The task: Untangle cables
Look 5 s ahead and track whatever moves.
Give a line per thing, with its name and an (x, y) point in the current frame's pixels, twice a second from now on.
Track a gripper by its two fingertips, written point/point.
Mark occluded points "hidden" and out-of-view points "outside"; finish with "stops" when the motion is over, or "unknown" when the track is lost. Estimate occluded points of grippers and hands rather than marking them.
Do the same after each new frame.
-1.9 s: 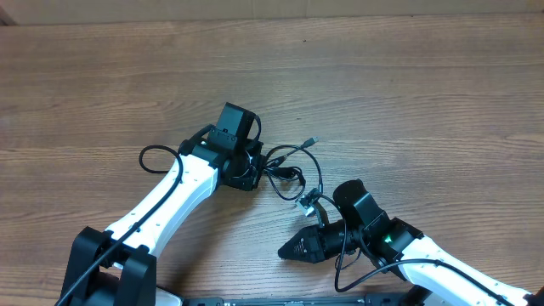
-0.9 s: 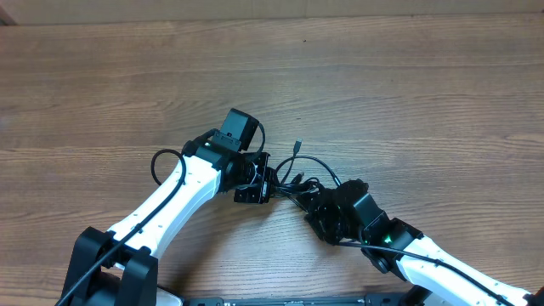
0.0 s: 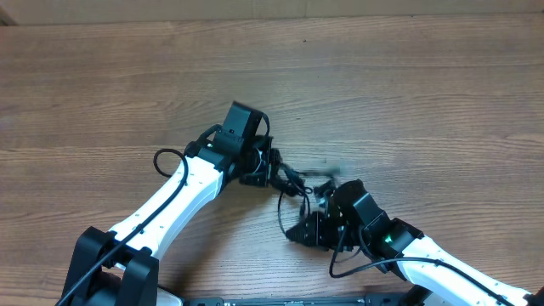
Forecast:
tangled black cables: (296, 187) (276, 157) (272, 175) (281, 189) (285, 190) (286, 189) (287, 185) (287, 180) stops
robot's left gripper: (279, 159)/(280, 156) (247, 135)/(247, 134) (247, 164)/(247, 164) (266, 174)/(266, 174) (276, 177)/(276, 176) (276, 178)/(276, 177) (278, 171)/(278, 171) (279, 170)/(279, 170) (265, 163)/(265, 163) stops
robot's right gripper: (289, 238)/(289, 238) (295, 258)/(295, 258) (273, 234)/(288, 233) (273, 210)/(288, 208) (269, 201)/(286, 198) (272, 200)/(273, 200) (268, 203)/(277, 201) (267, 203)/(283, 203) (268, 211)/(290, 203) (256, 228)/(287, 199) (248, 213)/(276, 189)

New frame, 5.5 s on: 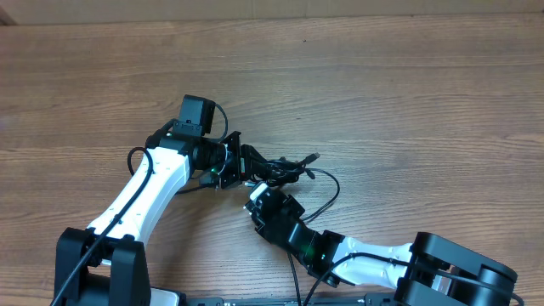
tangled black cables: (291, 178) (285, 178) (275, 172) (267, 172) (262, 180) (262, 180) (262, 180) (262, 180) (262, 180) (262, 180) (259, 186)
robot's left gripper: (269, 167)/(269, 167) (261, 165)/(261, 164) (248, 151)/(248, 149) (247, 140)/(251, 137) (228, 166)/(257, 148) (232, 171)/(263, 152) (220, 187)/(244, 163) (223, 195)/(241, 171) (233, 188)/(250, 169) (231, 188)/(249, 170) (236, 184)/(236, 183)
robot's right gripper: (255, 200)/(265, 190) (252, 199)/(252, 199) (281, 241)/(284, 237) (260, 243)/(292, 212) (260, 241)/(293, 212) (260, 243)/(293, 215) (259, 243)/(292, 214) (259, 243)/(292, 214) (259, 243)/(292, 214) (258, 243)/(291, 214) (260, 242)/(287, 218)

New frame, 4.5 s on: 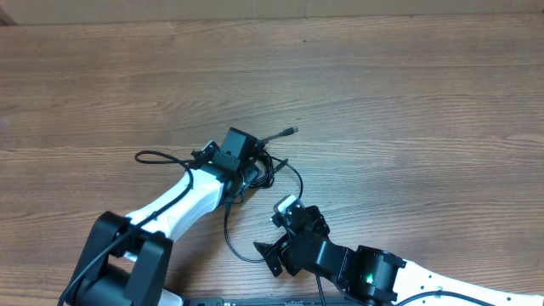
tangled black cables: (262, 180) (259, 186) (257, 189) (264, 192) (268, 192) (272, 191) (275, 191) (272, 191) (265, 192) (262, 209) (267, 231)
robot's left gripper: (231, 188)/(249, 170) (236, 184)/(236, 183) (239, 184)/(239, 183) (249, 192)/(250, 191) (255, 197)/(255, 196) (265, 198)/(265, 198) (285, 195)/(286, 195) (272, 180)/(272, 179) (257, 173)/(258, 169) (246, 179)/(249, 171) (240, 192)/(255, 162)
robot's right gripper: (258, 243)/(291, 214) (260, 242)/(287, 218) (261, 232)/(280, 225) (269, 210)/(282, 211) (278, 206)/(279, 206) (287, 201)/(287, 201) (307, 196)/(308, 196) (315, 199)/(315, 199) (310, 201)/(310, 201) (279, 204)/(279, 204) (280, 205)/(280, 205)

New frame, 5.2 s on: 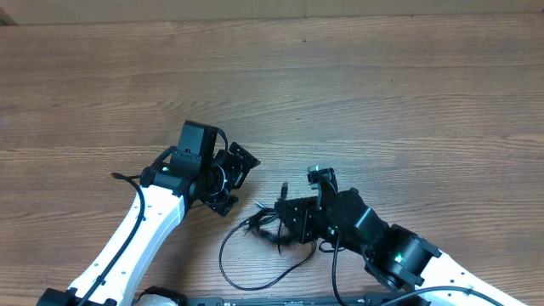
tangled black cables: (269, 237) (272, 243) (273, 243) (272, 240) (263, 226) (258, 198) (264, 184) (265, 189) (261, 200) (258, 210) (258, 210)
robot's left gripper: (238, 196)/(257, 161) (233, 199)/(253, 164) (233, 232)/(254, 204) (247, 242)/(267, 222) (253, 239)/(254, 238) (227, 189)/(227, 188) (249, 188)/(250, 187) (256, 189)/(256, 189) (258, 193)/(260, 188) (231, 213)/(253, 176) (222, 216)/(250, 187)
robot's right gripper: (279, 204)/(280, 204) (278, 202)/(300, 198) (274, 207)/(309, 204) (299, 195)/(336, 194) (305, 199)/(342, 197) (297, 204)/(331, 202) (281, 204)/(302, 212) (286, 196)/(300, 206) (290, 195)/(301, 210) (291, 193)/(305, 213) (295, 195)/(310, 216)

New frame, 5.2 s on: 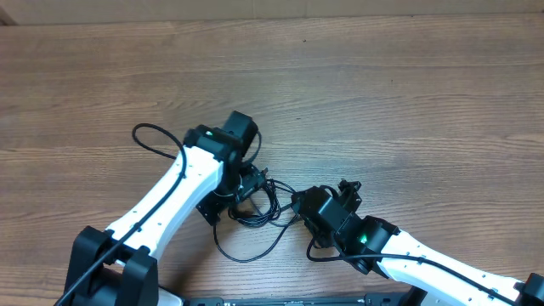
tangled black cables: (258, 210) (258, 210) (261, 210) (267, 205) (277, 194) (282, 189) (286, 186) (292, 183) (295, 197) (285, 213) (273, 207)
robot's left gripper: (221, 218)/(254, 190) (227, 228)/(251, 200) (235, 234)/(247, 217) (230, 220)/(231, 220) (257, 193)/(257, 192) (265, 194)/(265, 193) (270, 196)/(270, 195) (279, 196)/(279, 195) (272, 184)/(273, 183) (250, 191)/(262, 169) (240, 184)/(259, 168)
robot's right gripper: (297, 198)/(313, 219) (304, 201)/(320, 222) (308, 203)/(325, 224) (304, 210)/(315, 218) (286, 211)/(298, 215) (294, 201)/(303, 209) (296, 190)/(301, 197) (299, 182)/(299, 182) (323, 216)/(323, 216) (279, 207)/(279, 207) (273, 202)/(273, 202)

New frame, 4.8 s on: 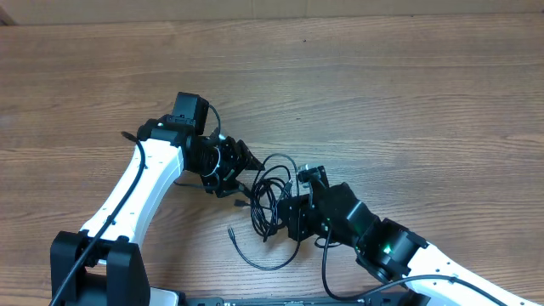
tangled black cables: (271, 208) (277, 205) (280, 203) (280, 203) (281, 204) (286, 202) (292, 197) (294, 191) (292, 195) (289, 199) (286, 211)
robot's left gripper: (246, 185)/(263, 167) (226, 184)/(244, 170) (214, 213)/(233, 192) (235, 216)/(248, 193) (251, 206)/(252, 204) (253, 205)/(254, 203) (250, 184)/(251, 182) (268, 183)/(269, 181) (259, 179)/(260, 177) (238, 174)/(241, 168) (242, 177)/(246, 172)
robot's right gripper: (274, 204)/(274, 204) (282, 194)/(282, 194) (288, 195)/(288, 195) (288, 195)/(288, 195) (289, 197)/(289, 197) (292, 195)/(292, 195) (299, 189)/(300, 189) (296, 185)/(296, 185) (294, 190)/(294, 190) (292, 190)/(294, 191) (287, 193)/(289, 194)

